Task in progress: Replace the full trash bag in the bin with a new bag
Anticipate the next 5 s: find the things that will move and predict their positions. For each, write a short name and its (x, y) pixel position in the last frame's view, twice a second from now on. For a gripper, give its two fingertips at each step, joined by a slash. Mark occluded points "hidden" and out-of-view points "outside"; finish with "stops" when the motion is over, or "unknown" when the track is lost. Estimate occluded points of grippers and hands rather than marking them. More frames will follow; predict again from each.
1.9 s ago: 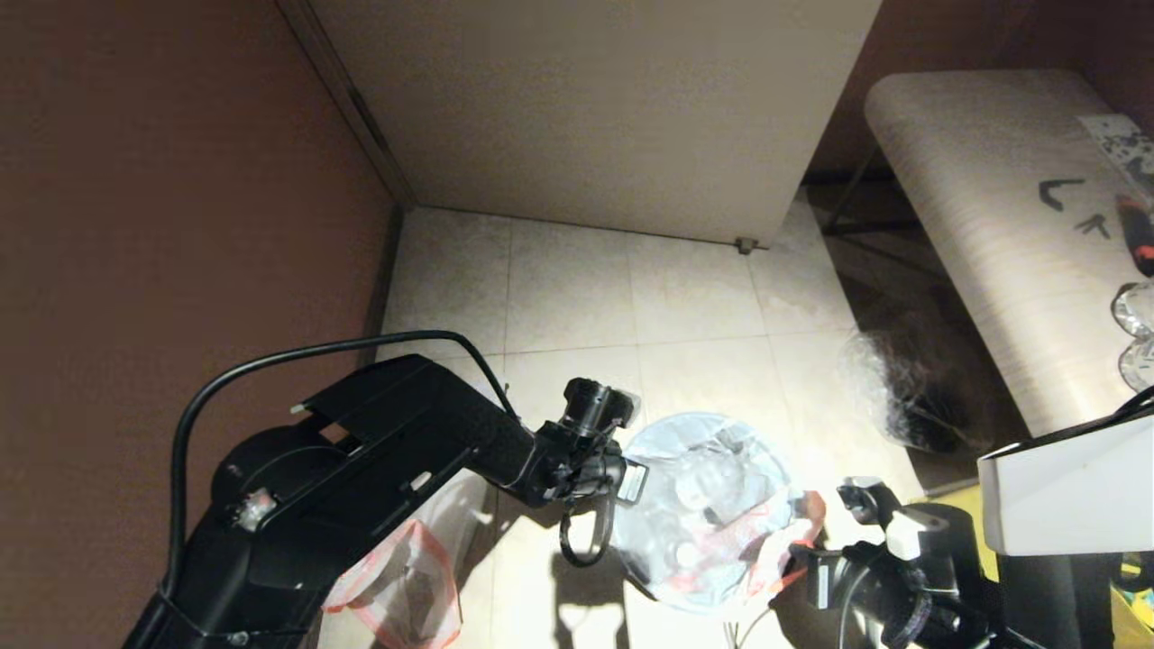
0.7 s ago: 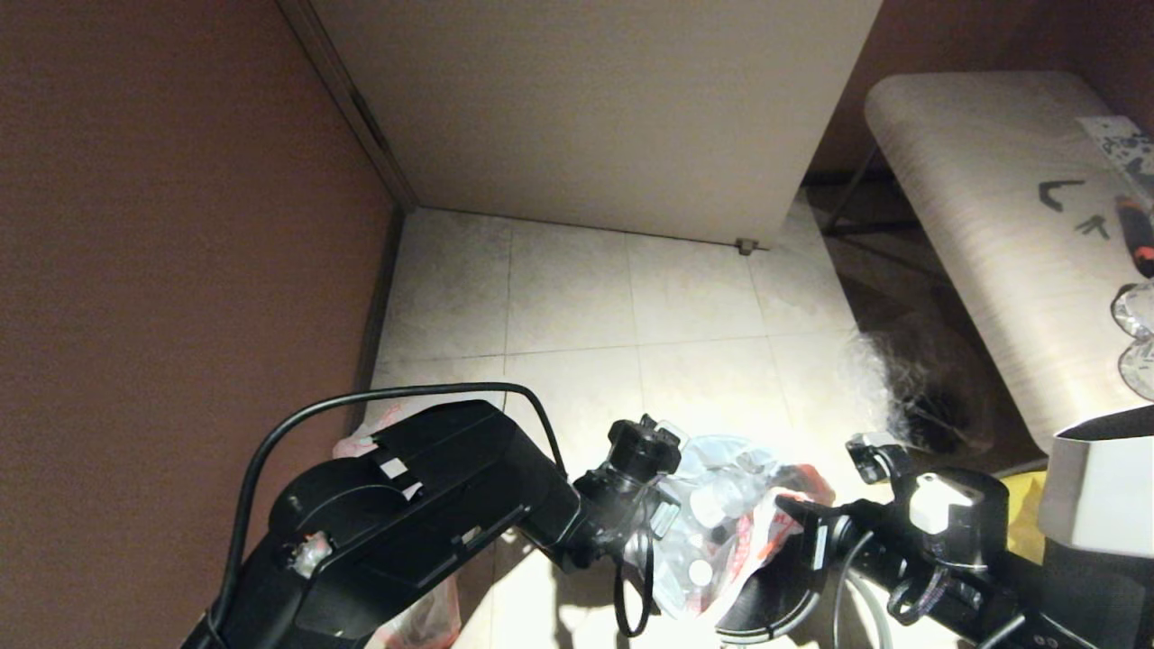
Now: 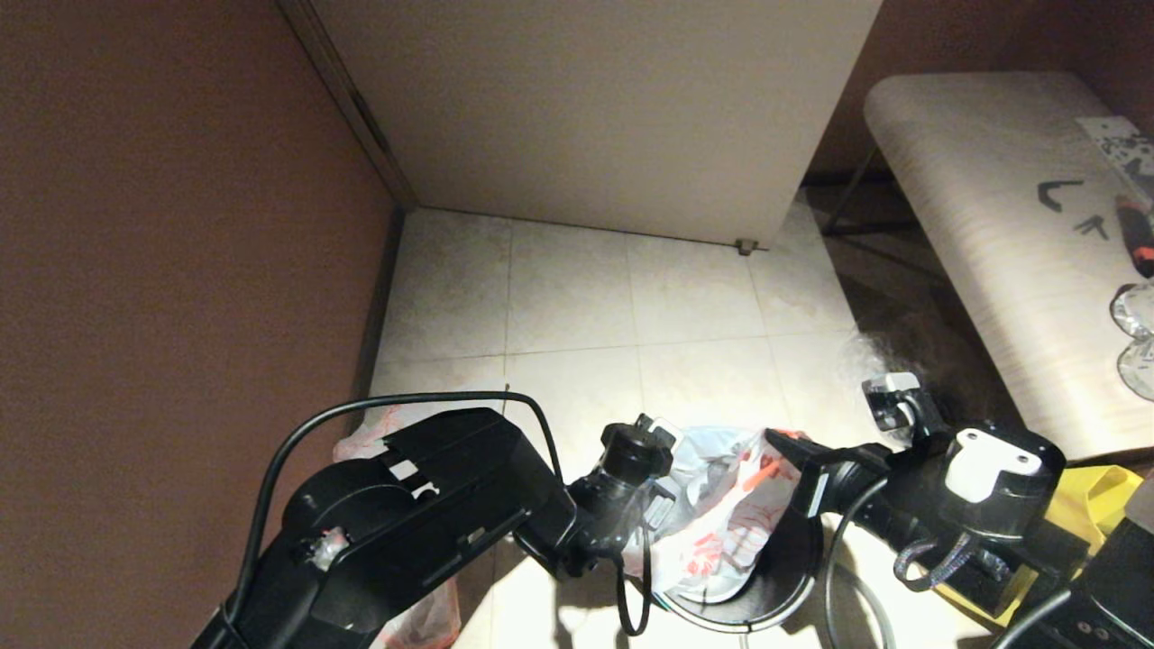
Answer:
full white trash bag with red drawstring: (712, 512) (687, 468) (677, 460) (668, 462) (662, 447) (681, 371) (780, 247) (811, 274) (788, 350) (763, 389) (761, 393)
round black trash bin: (730, 532) (691, 493) (680, 486) (668, 479) stops
robot's left gripper: (629, 473)/(635, 477) (603, 440)/(610, 444) (592, 431)/(605, 439) (570, 406)/(615, 429) (518, 485)/(528, 488) (513, 527)/(515, 528) (515, 538)/(517, 538) (513, 542)/(515, 542) (517, 550)/(518, 550) (521, 556)/(522, 557) (522, 560)/(523, 560)
robot's right gripper: (771, 432)/(773, 432) (765, 395)/(766, 395) (763, 391)/(764, 391) (750, 391)/(752, 391) (753, 363)/(754, 363) (827, 173)/(829, 173) outside (989, 52)/(991, 52) (875, 313)/(876, 313) (882, 425)/(922, 425) (933, 408)/(984, 406)

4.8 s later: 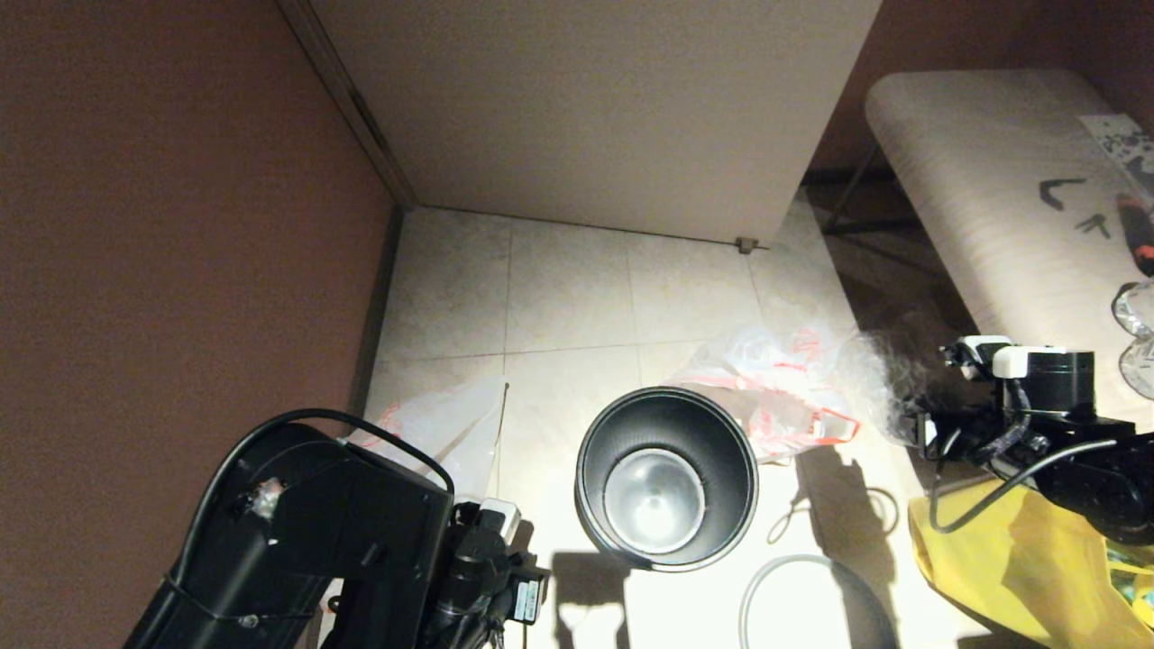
robot's right gripper: (904, 416)/(968, 416) (982, 382)/(984, 382) (992, 375)/(994, 375) (1102, 406)/(1104, 406) outside outside outside outside outside outside outside

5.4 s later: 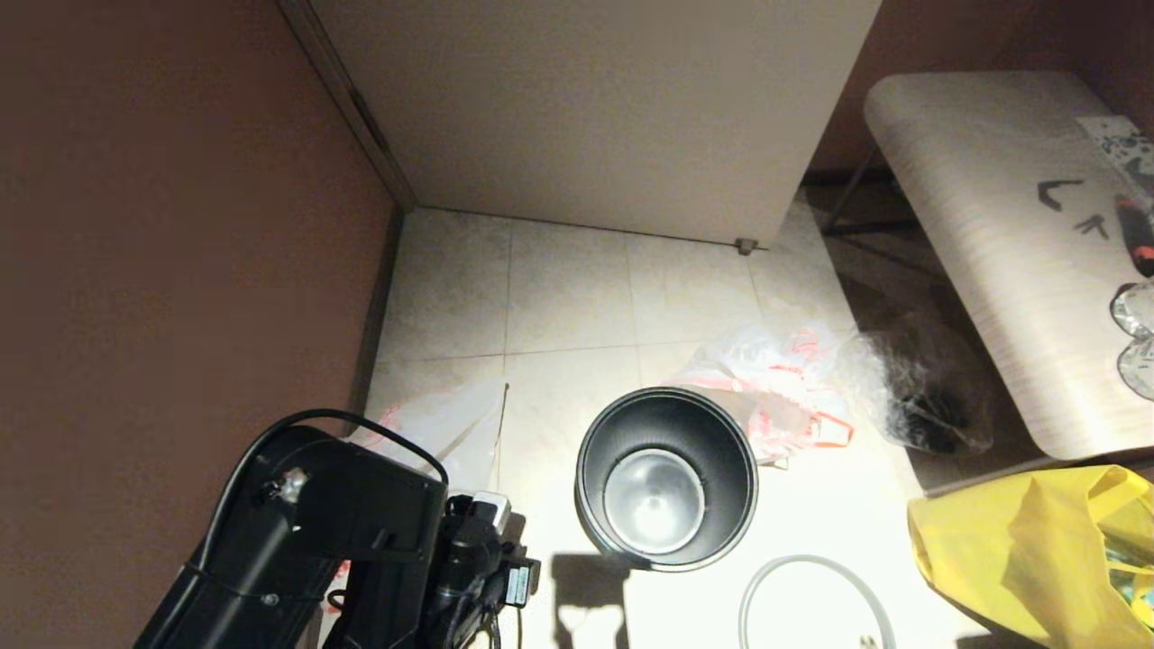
empty white trash bag with red drawstring: (409, 517) (409, 517) (409, 517) (409, 517) (410, 518) (411, 521) (411, 523) (406, 527) (398, 533) (383, 544) (398, 513)
robot's left gripper: (512, 550)/(513, 550) (480, 524)/(481, 525) (448, 482)/(449, 482) (454, 403)/(485, 410) (447, 411)/(490, 422) (412, 424)/(462, 432) (411, 442)/(454, 450) (432, 447)/(432, 447) (426, 473)/(427, 473) (379, 499)/(380, 499) (407, 515)/(409, 516)

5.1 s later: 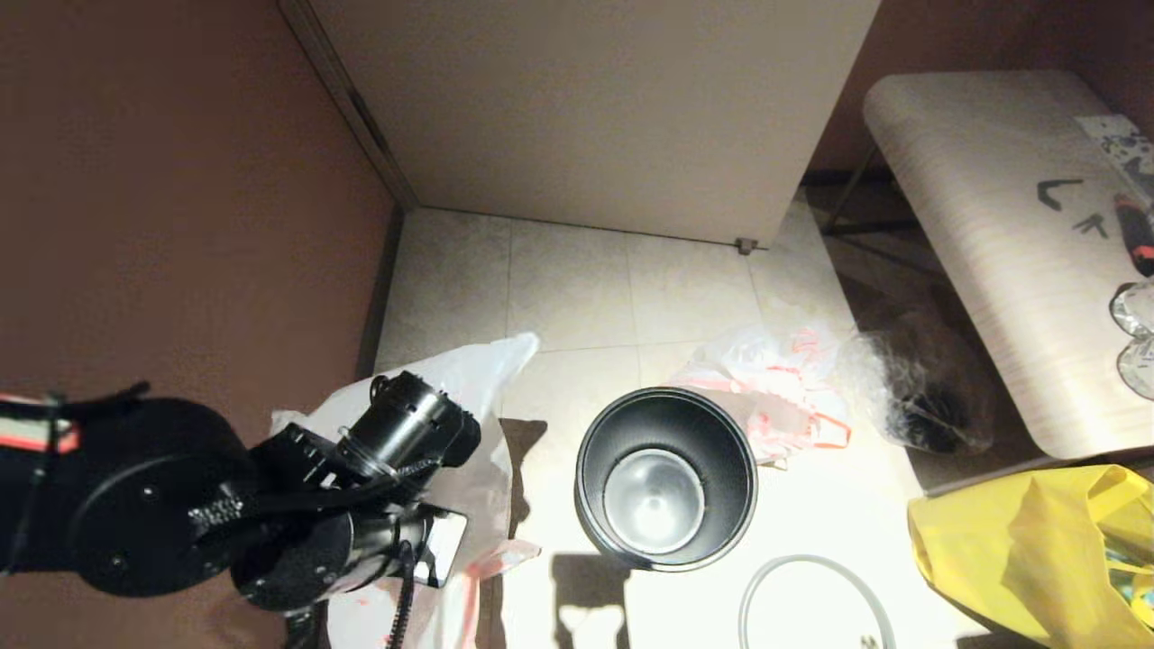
empty white trash bag with red drawstring: (400, 508) (528, 537) (611, 543) (649, 537) (639, 536) stops
robot's left gripper: (420, 526)/(422, 527) (424, 646)/(426, 647) (546, 570)/(548, 571) (642, 504)/(643, 504) (629, 473)/(630, 474) (633, 492)/(640, 495) (633, 470)/(676, 487) (591, 441)/(654, 455) (532, 421)/(605, 423) (556, 432)/(599, 432) (586, 445)/(587, 445)

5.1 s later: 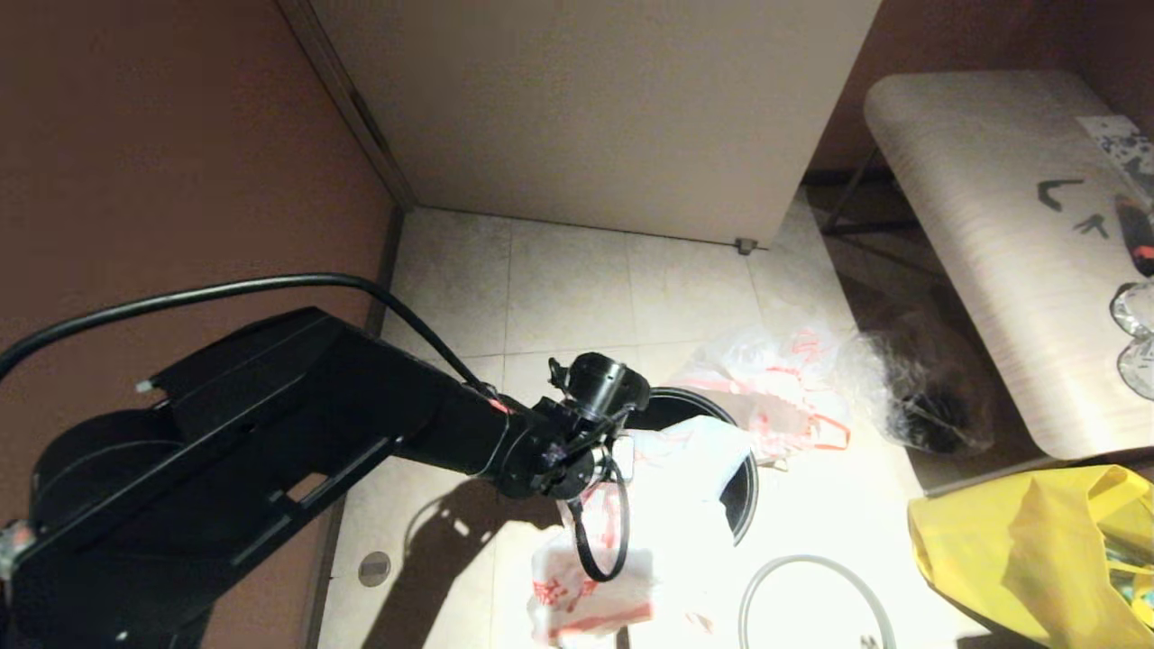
empty white trash bag with red drawstring: (633, 530) (627, 533) (621, 536) (617, 539) stops
robot's left gripper: (594, 453)/(595, 453) (651, 470)/(652, 471) (620, 471)/(621, 471) (612, 448)/(633, 455) (565, 457)/(619, 476) (515, 528)/(517, 528) (493, 561)/(536, 577) (487, 580)/(551, 626) (519, 530)/(568, 567) (575, 519)/(577, 520) (626, 431)/(627, 432)

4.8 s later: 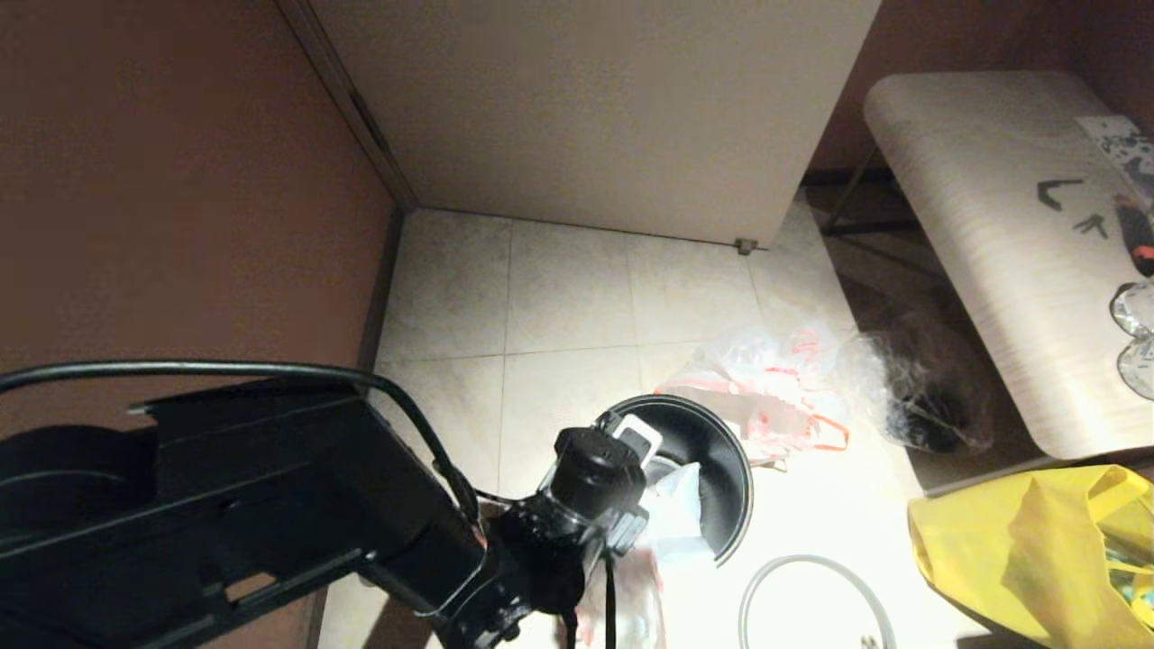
empty white trash bag with red drawstring: (613, 553) (619, 533) (624, 530) (625, 524) (626, 517) (628, 512) (629, 518) (624, 521) (624, 513) (624, 506) (624, 501)
robot's left gripper: (607, 474)/(609, 475) (650, 378)/(651, 378) (667, 367)/(668, 367) (674, 352)/(675, 352) (682, 352)/(684, 352) (680, 344)/(682, 344) (681, 353)/(683, 353) (672, 357)/(673, 357) (671, 360)/(672, 360) (684, 349)/(685, 349) (690, 339)/(691, 339)
robot's right gripper: outside outside outside outside outside outside (982, 313)/(984, 312) (833, 368)/(834, 367) (767, 445)/(783, 441) (721, 444)/(762, 436) (700, 442)/(750, 430)

